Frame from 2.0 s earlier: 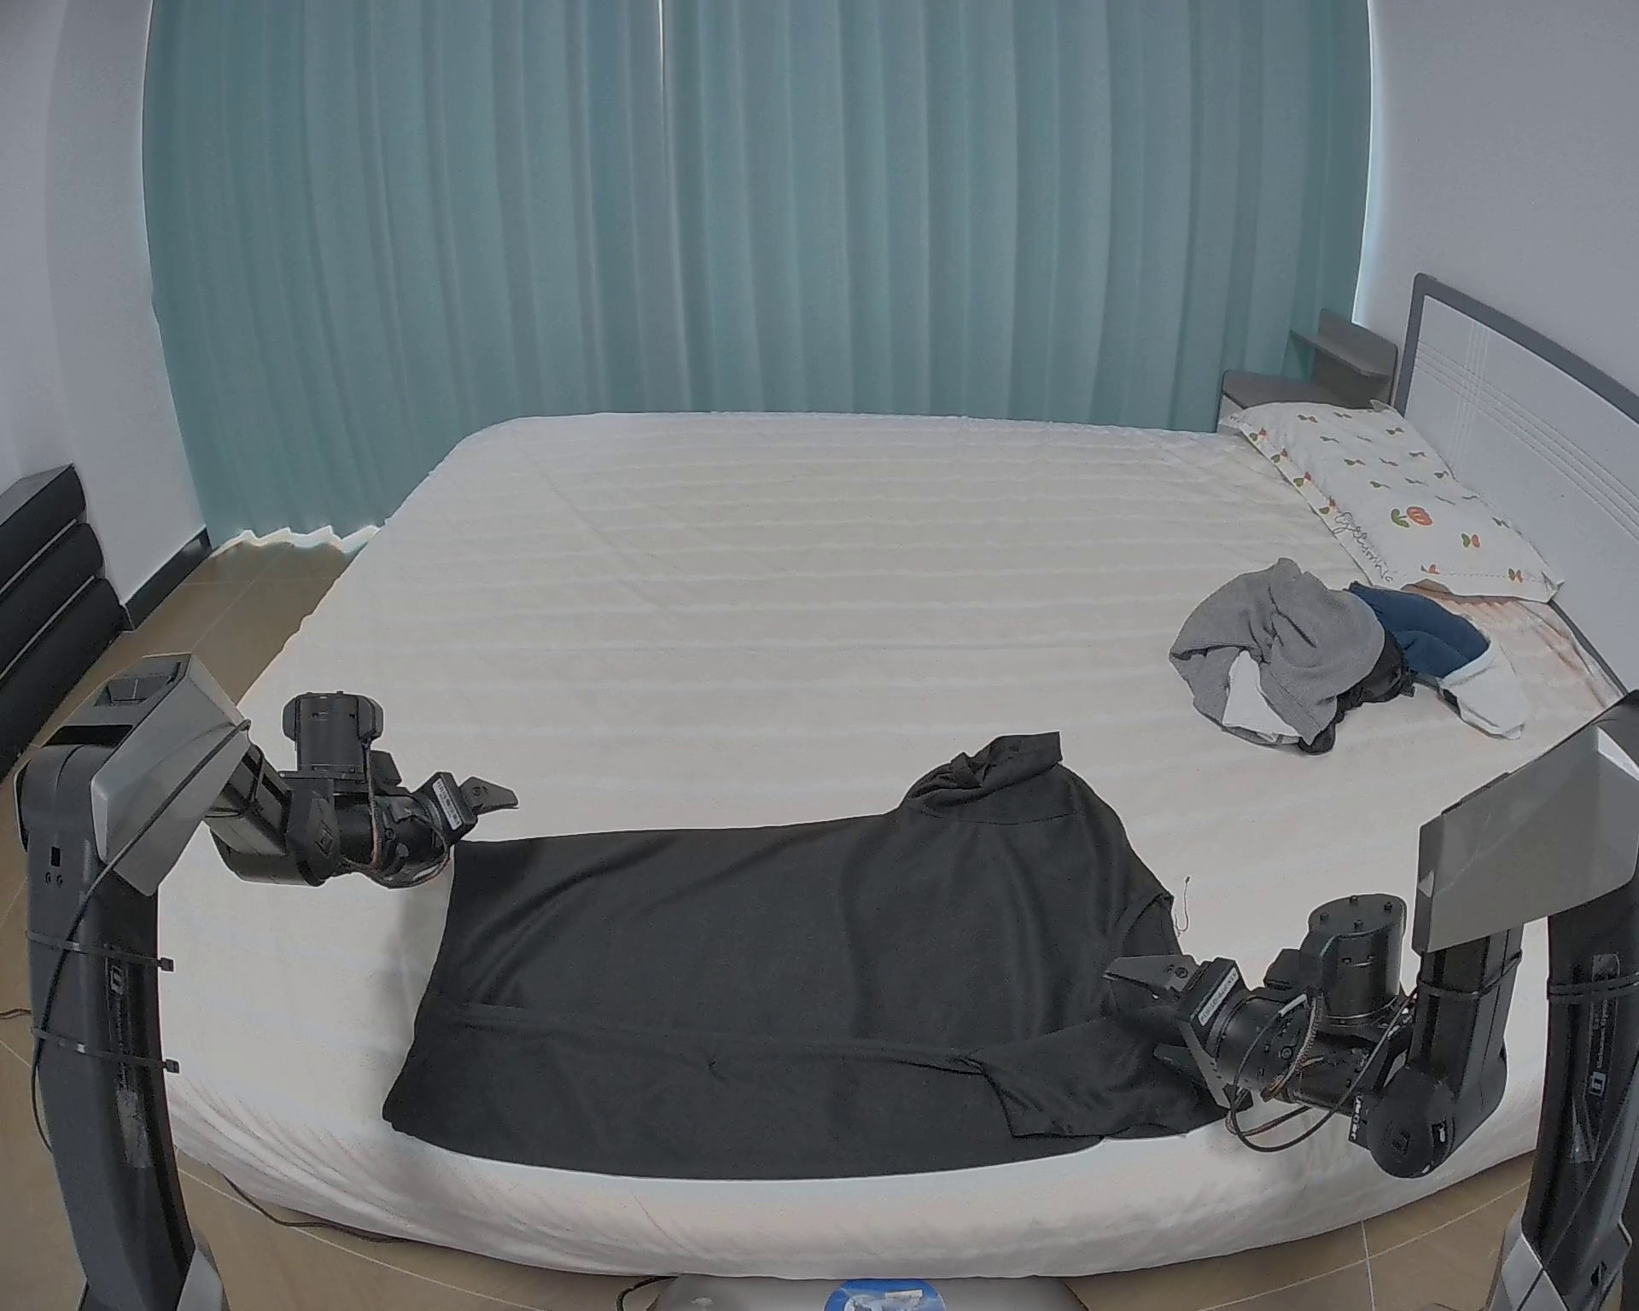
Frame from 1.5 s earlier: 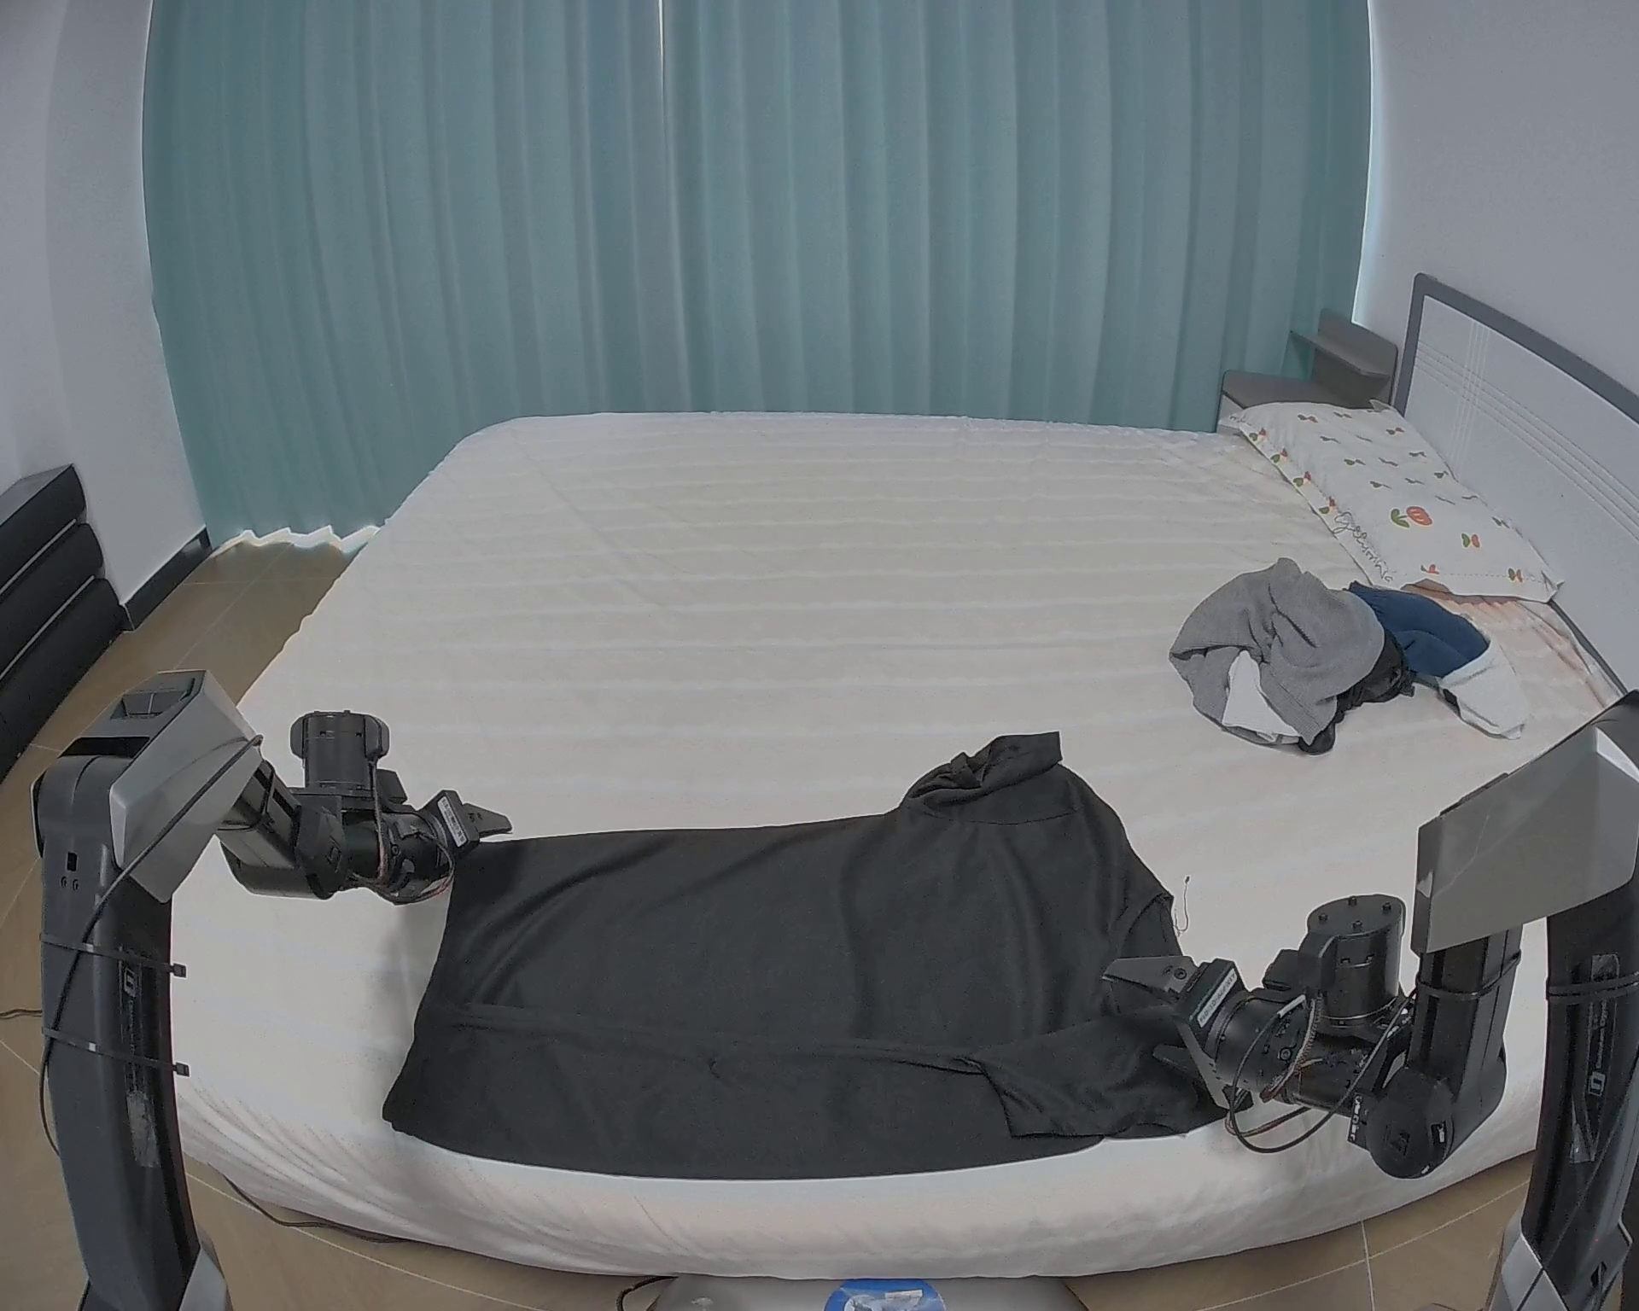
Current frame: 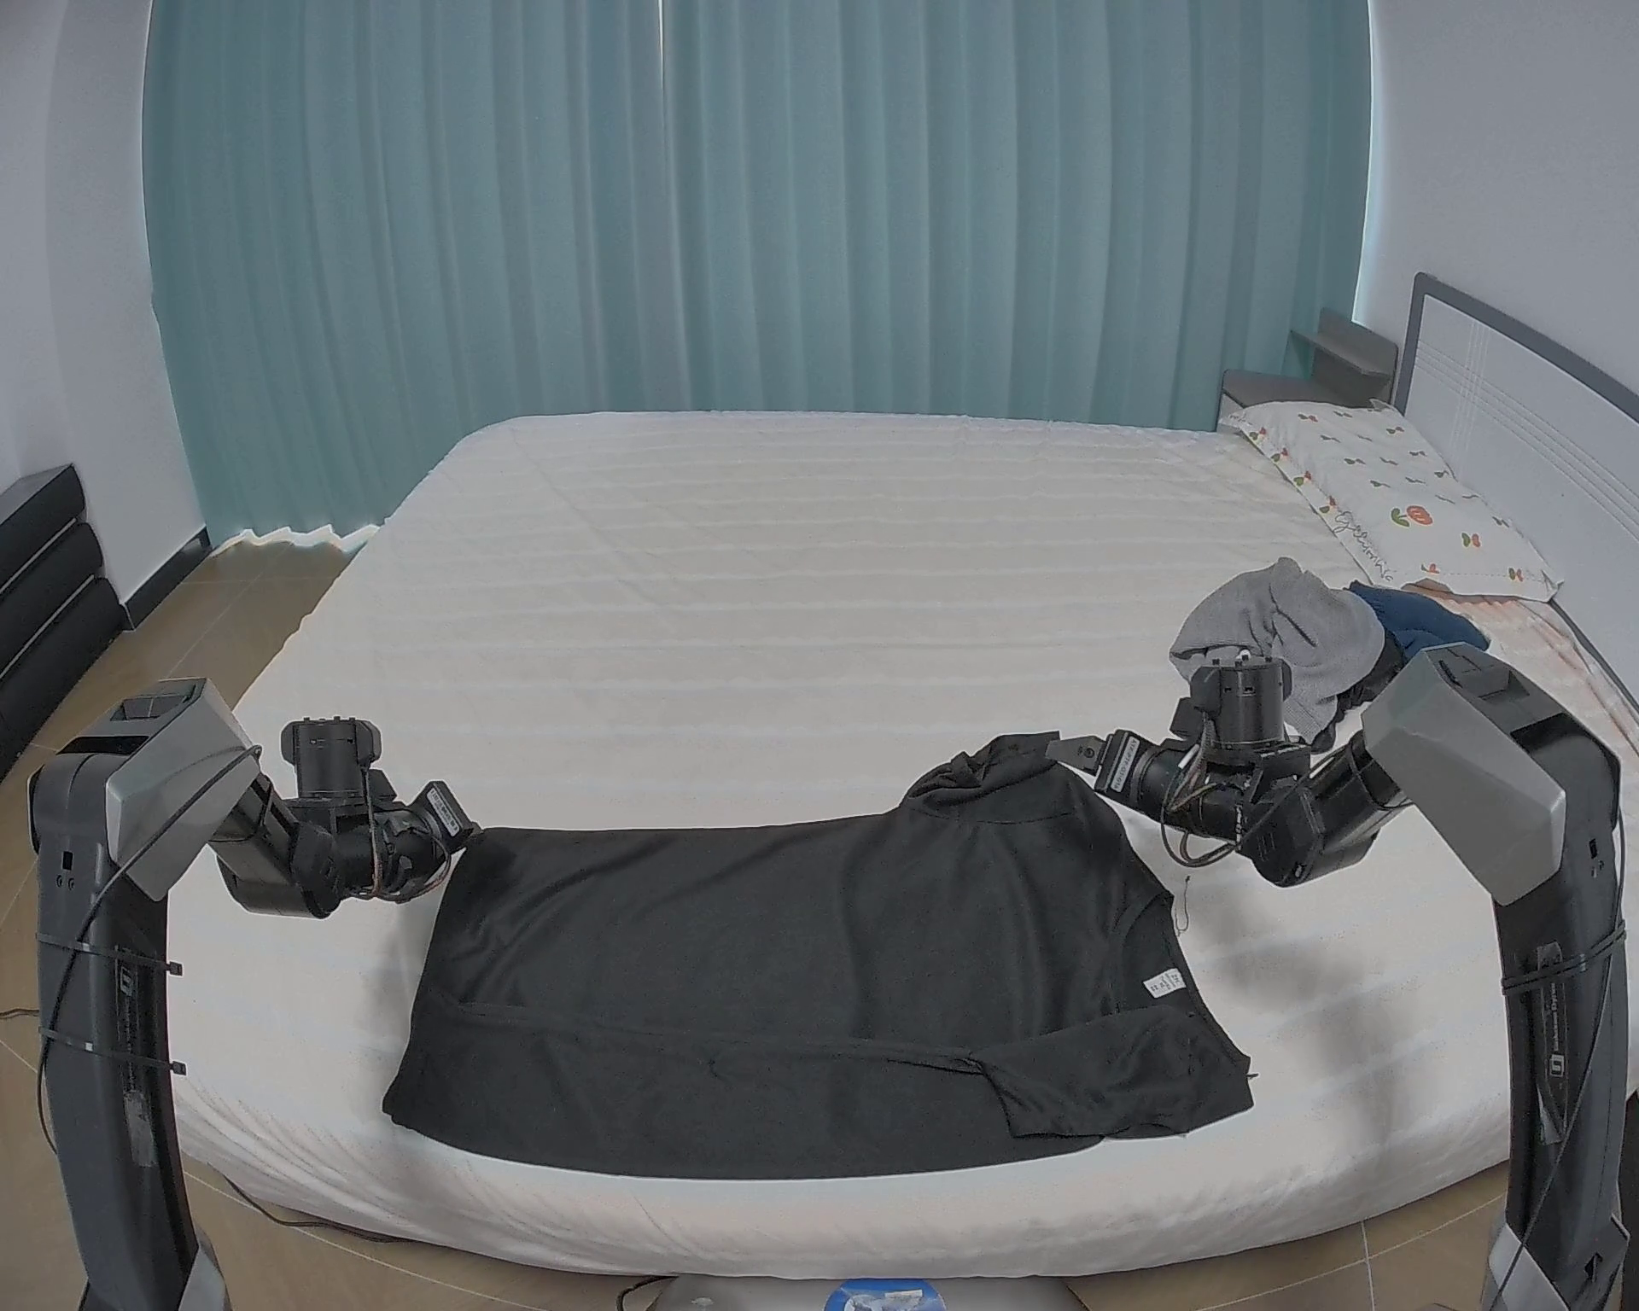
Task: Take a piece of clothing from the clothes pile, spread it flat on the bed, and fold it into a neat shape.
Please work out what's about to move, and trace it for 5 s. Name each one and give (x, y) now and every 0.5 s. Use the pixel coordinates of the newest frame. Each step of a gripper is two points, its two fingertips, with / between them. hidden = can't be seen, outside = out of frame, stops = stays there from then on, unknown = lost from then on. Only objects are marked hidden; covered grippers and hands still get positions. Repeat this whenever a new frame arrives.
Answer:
robot's left gripper: (476, 837)/(479, 833) (476, 837)/(479, 834) (476, 837)/(479, 833) (475, 835)/(478, 832) (457, 806)/(461, 803) (441, 798)/(444, 794) (425, 776)/(429, 772) (423, 789)/(427, 785) (434, 792)/(437, 788) (436, 804)/(439, 800) (437, 813)/(441, 810)
robot's right gripper: (1056, 734)/(1132, 772) (1050, 746)/(1124, 785) (1058, 767)/(1115, 796) (1097, 778)/(1101, 781) (1126, 757)/(1131, 760) (1134, 736)/(1138, 738) (1150, 743)/(1154, 746) (1152, 756)/(1156, 759) (1149, 743)/(1153, 745) (1161, 752)/(1164, 755) (1163, 754)/(1167, 756)

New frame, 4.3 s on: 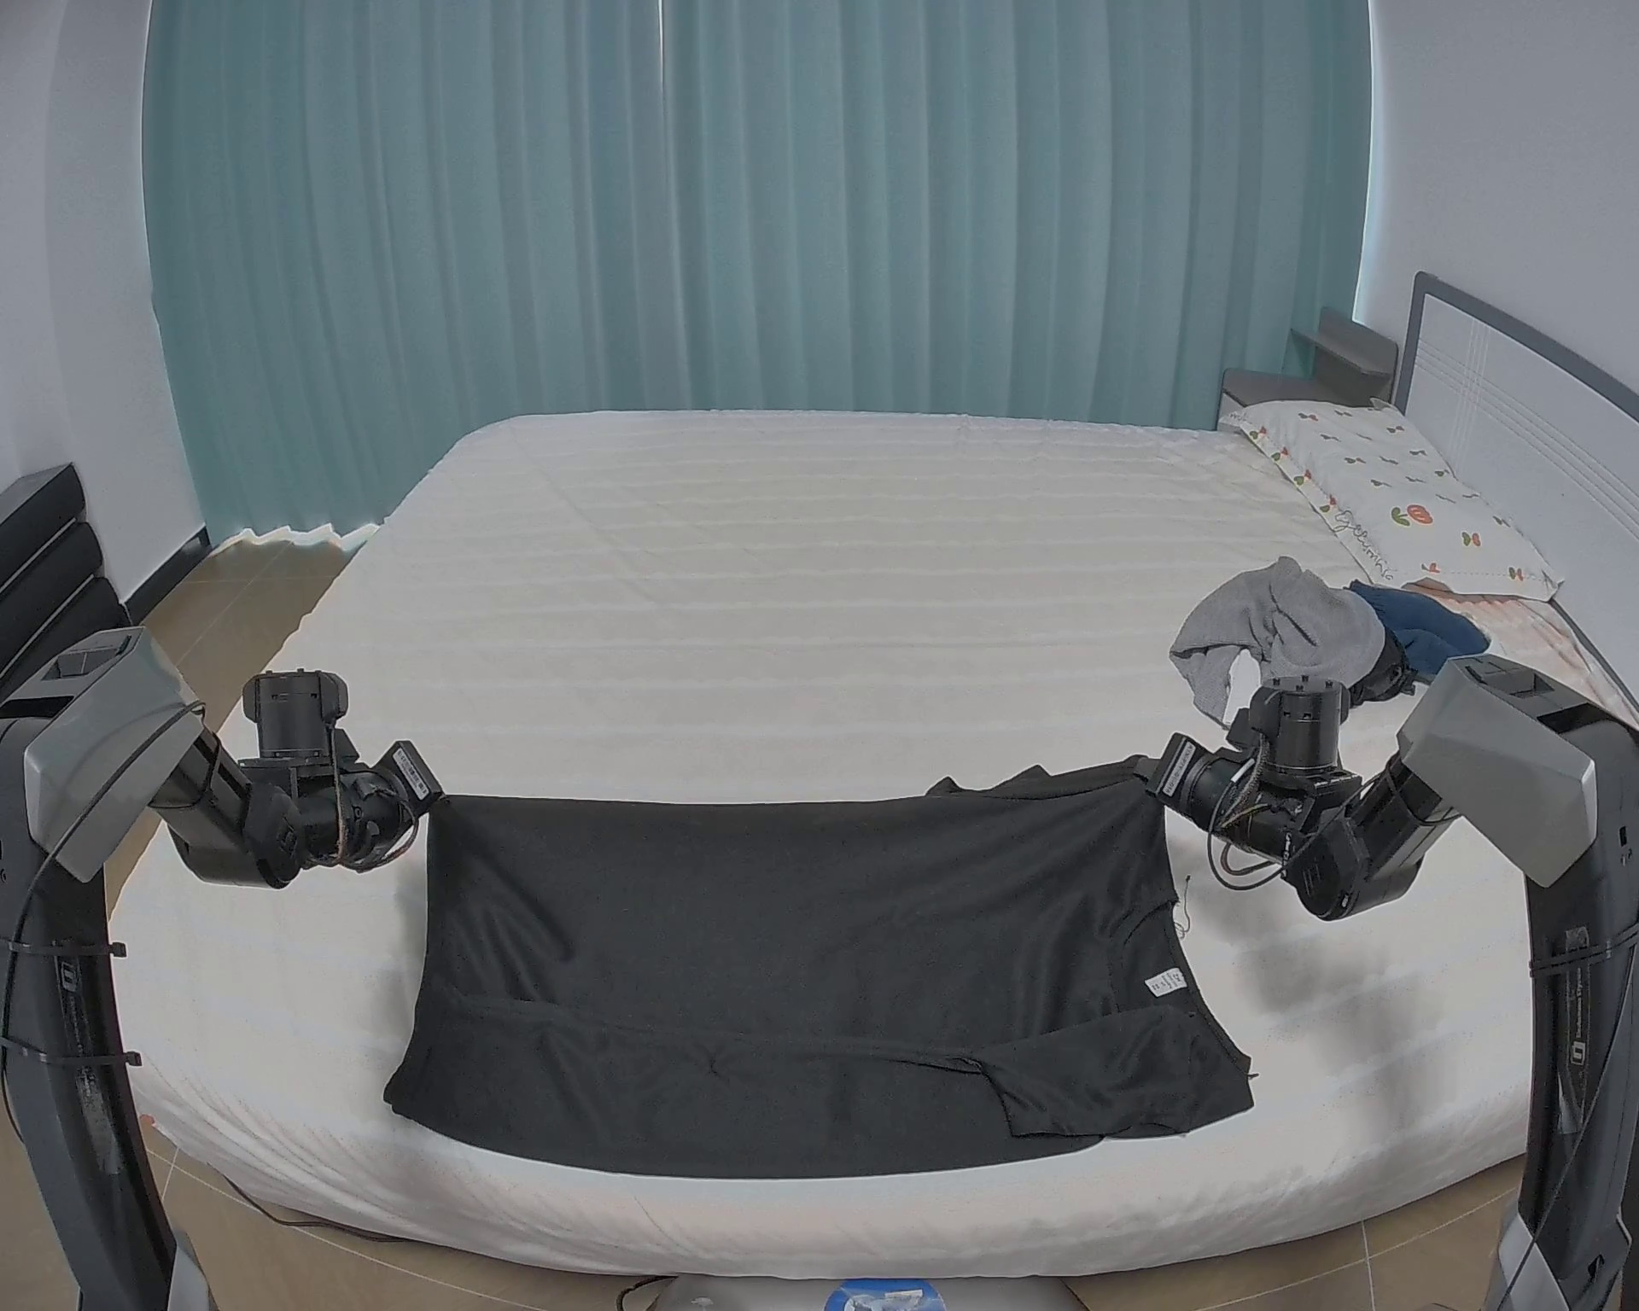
black T-shirt: (819, 968) (819, 966) (818, 965) (817, 963) (818, 982) (819, 1001) (822, 1010) (825, 1019) stops
robot's left gripper: (437, 803)/(440, 799) (437, 806)/(440, 803) (435, 816)/(439, 813) (435, 782)/(438, 778) (440, 811)/(443, 807) (423, 872)/(427, 869) (421, 956)/(425, 954) (417, 979)/(428, 976) (364, 971)/(446, 935) (400, 915)/(466, 847) (417, 937)/(488, 873)
robot's right gripper: (1152, 757)/(1156, 759) (1164, 754)/(1168, 756) (1166, 766)/(1170, 768) (1159, 744)/(1162, 747) (1159, 757)/(1163, 760) (1177, 834)/(1181, 837) (1180, 929)/(1184, 931) (1174, 949)/(1190, 957) (1169, 884)/(1227, 936) (1168, 833)/(1213, 907) (1159, 843)/(1204, 915)

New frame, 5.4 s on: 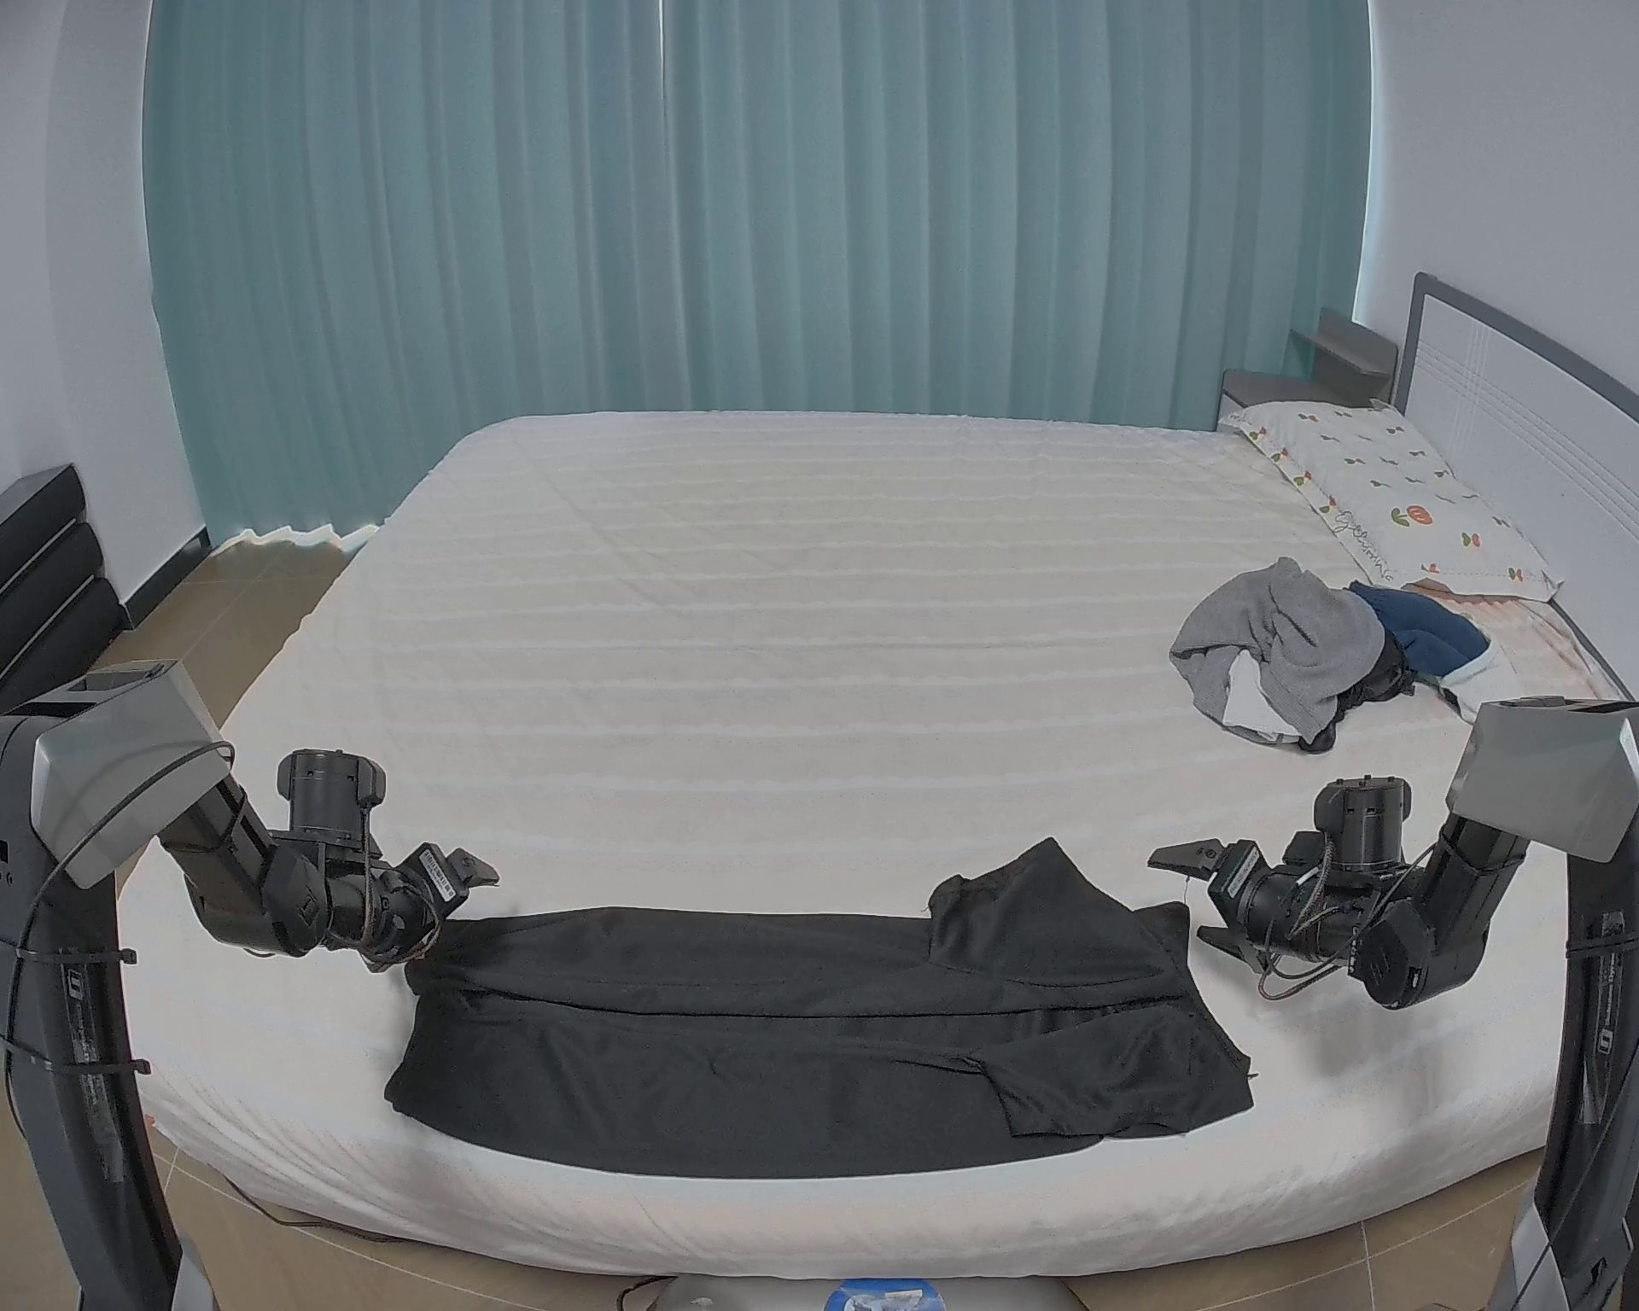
robot's left gripper: (422, 940)/(491, 883) (444, 923)/(448, 919) (427, 918)/(430, 914) (425, 901)/(428, 898) (424, 901)/(427, 897) (395, 935)/(459, 865) (398, 929)/(452, 849) stops
robot's right gripper: (1157, 849)/(1202, 920) (1150, 851)/(1199, 920) (1151, 872)/(1177, 901) (1179, 853)/(1182, 857) (1188, 857)/(1191, 861) (1176, 814)/(1224, 880) (1129, 815)/(1191, 870) (1073, 835)/(1141, 876) (1071, 865)/(1141, 899) (1131, 910)/(1135, 911) (1158, 933)/(1162, 934)

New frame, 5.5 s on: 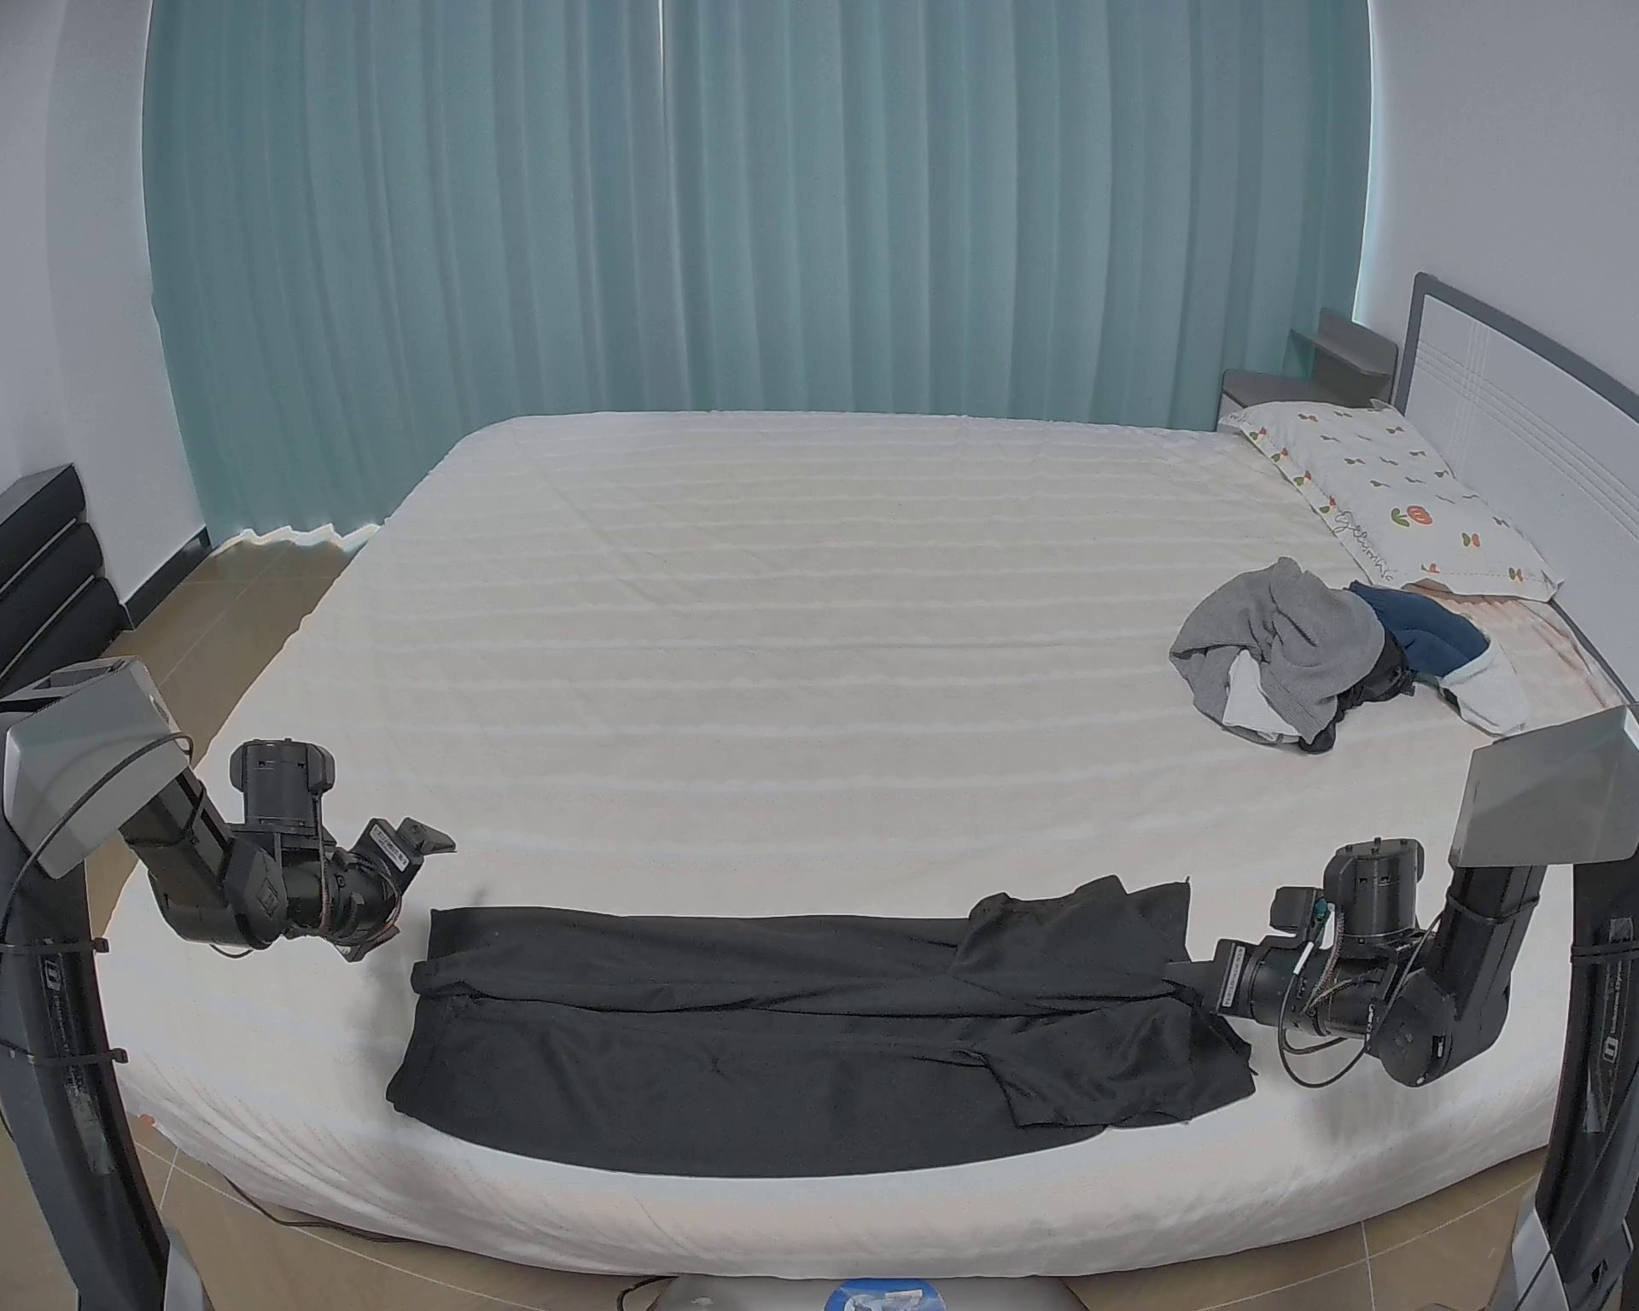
black T-shirt: (827, 1029) (827, 1029) (827, 1029) (827, 1029) (827, 1029) (827, 1028) (827, 1027) (827, 1027) (821, 992) (824, 1018) (828, 1029)
robot's left gripper: (396, 927)/(450, 847) (375, 958)/(447, 886) (403, 1001)/(488, 943) (425, 986)/(467, 959) (430, 953)/(434, 950) (426, 937)/(431, 933) (426, 936)/(430, 933) (425, 934)/(429, 931) (417, 843)/(421, 839) (410, 906)/(414, 903) (413, 974)/(419, 972)
robot's right gripper: (1172, 959)/(1177, 960) (1145, 915)/(1211, 955) (1144, 905)/(1209, 969) (1130, 902)/(1196, 978) (1110, 919)/(1179, 1003) (1073, 889)/(1142, 977) (1066, 918)/(1137, 1003) (1121, 971)/(1125, 976) (1135, 808)/(1138, 813) (1153, 880)/(1157, 884) (1150, 962)/(1154, 965)

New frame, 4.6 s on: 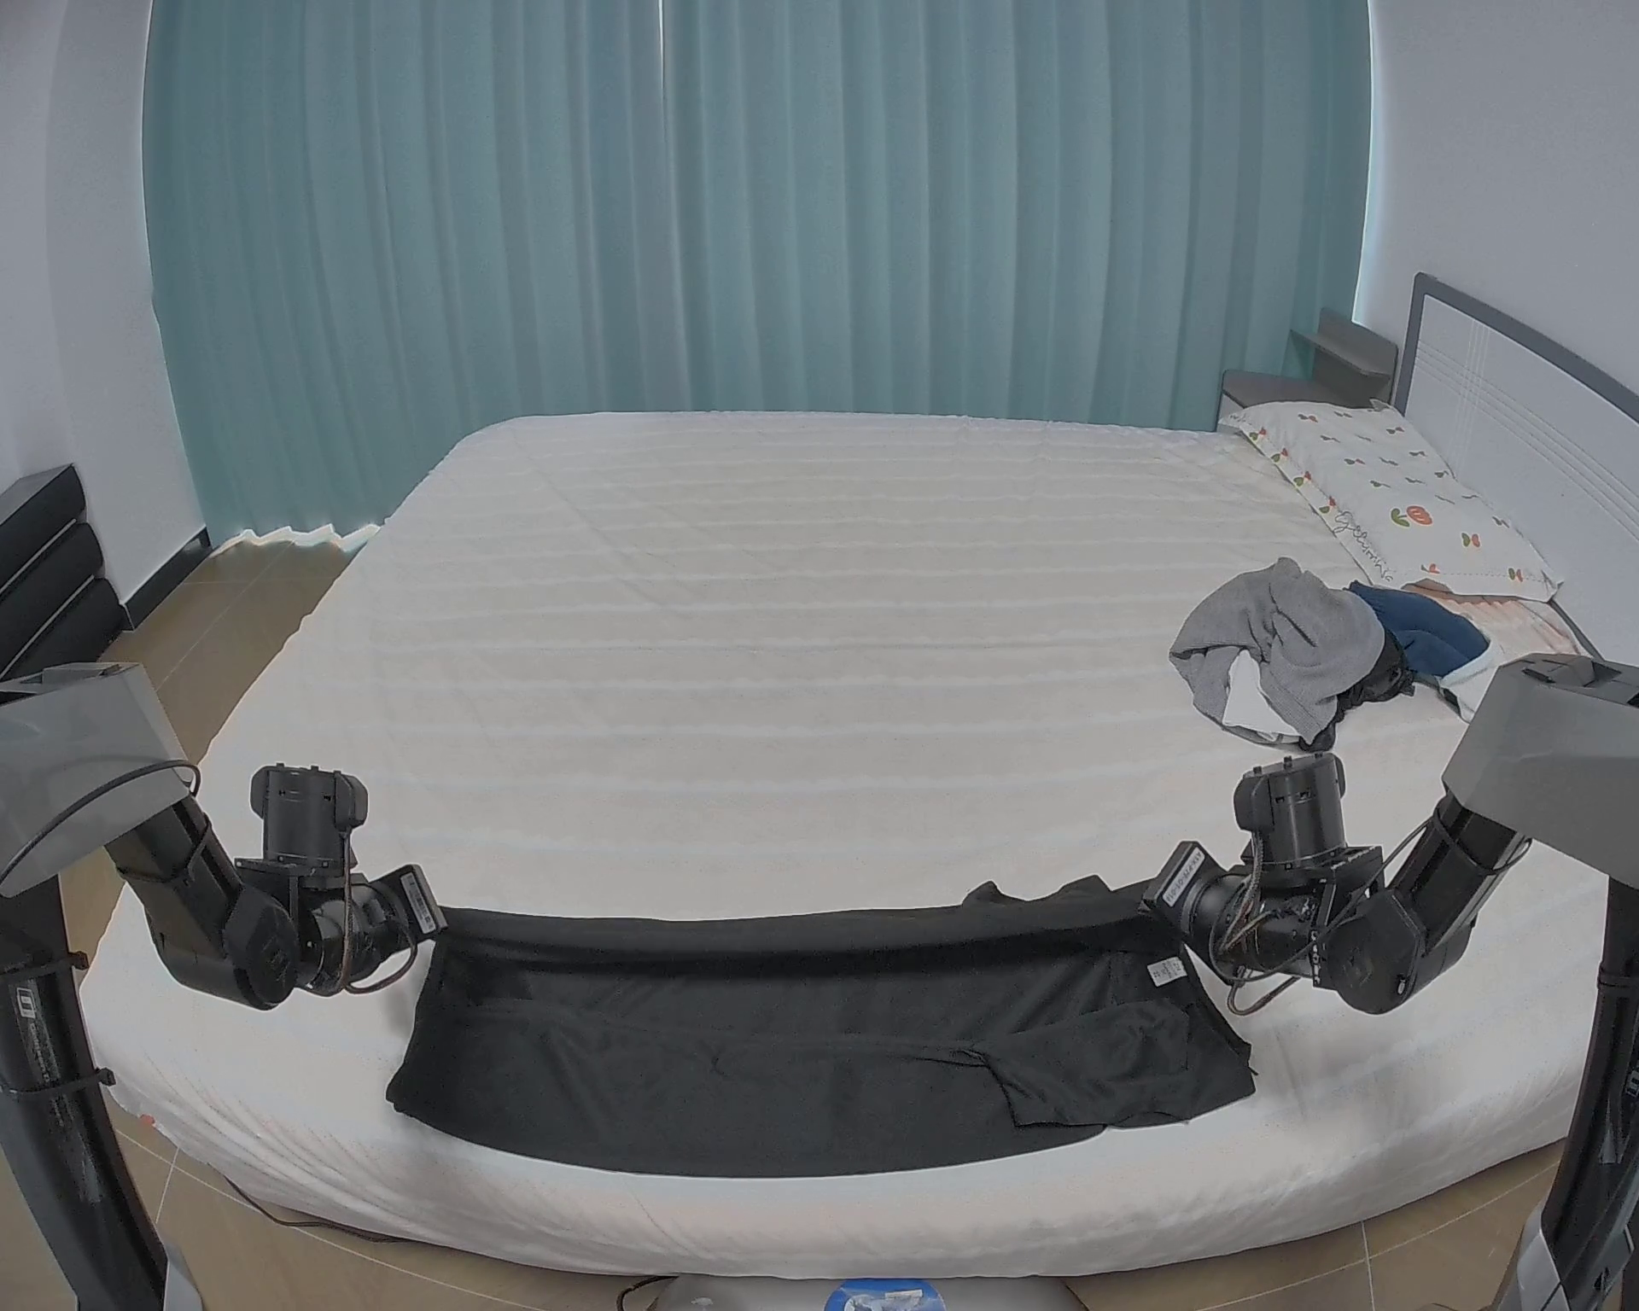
robot's left gripper: (408, 927)/(414, 925) (413, 980)/(419, 978) (390, 1002)/(444, 989) (362, 982)/(460, 954) (395, 958)/(472, 891) (412, 943)/(482, 873) (431, 929)/(445, 918) (424, 917)/(429, 913) (391, 933)/(466, 868) (396, 980)/(483, 950) (411, 973)/(498, 946)
robot's right gripper: (1154, 902)/(1158, 906) (1150, 968)/(1154, 971) (1128, 958)/(1172, 988) (1140, 888)/(1213, 955) (1123, 880)/(1188, 954) (1149, 862)/(1201, 942) (1150, 875)/(1202, 955) stops

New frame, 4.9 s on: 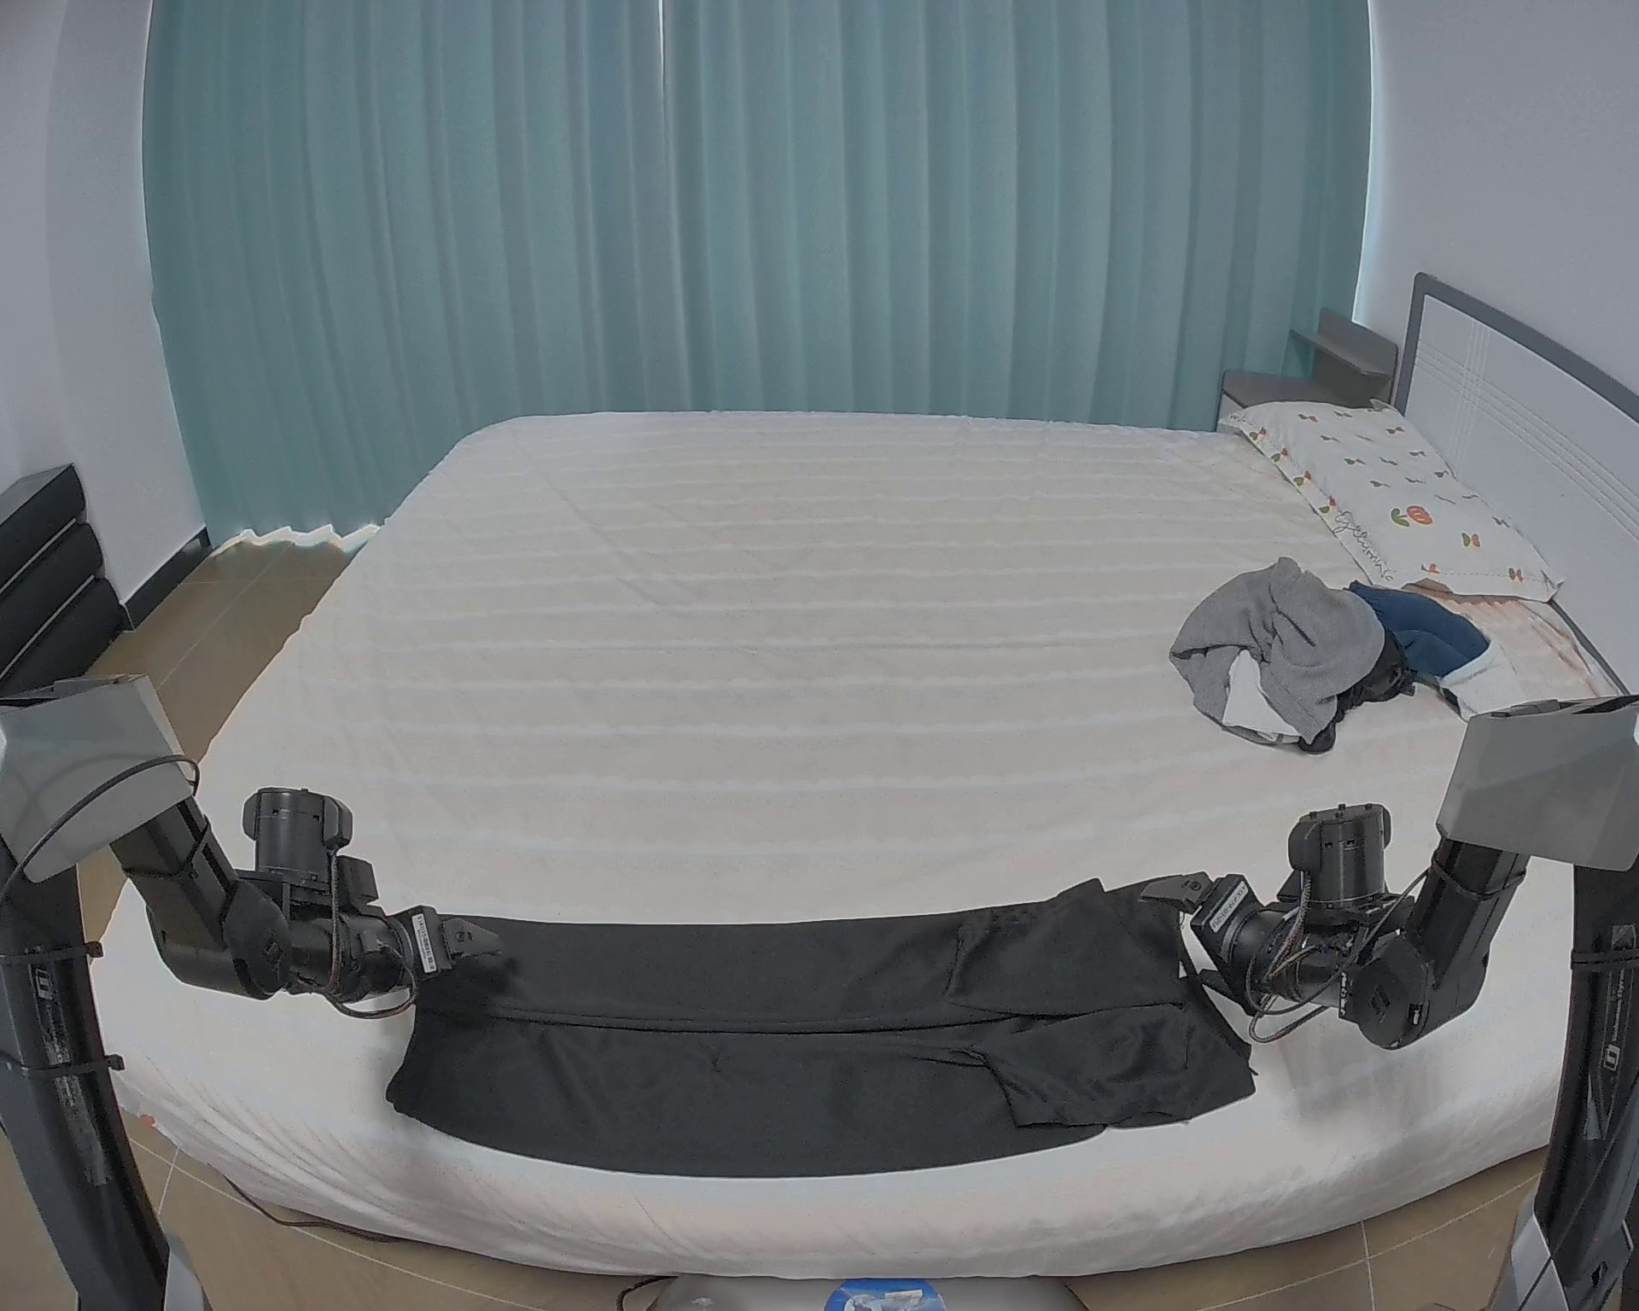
robot's left gripper: (409, 973)/(497, 946) (415, 968)/(503, 942) (421, 984)/(511, 962) (425, 1004)/(516, 986) (450, 1009)/(506, 998) (461, 994)/(469, 992) (436, 978)/(444, 976) stops

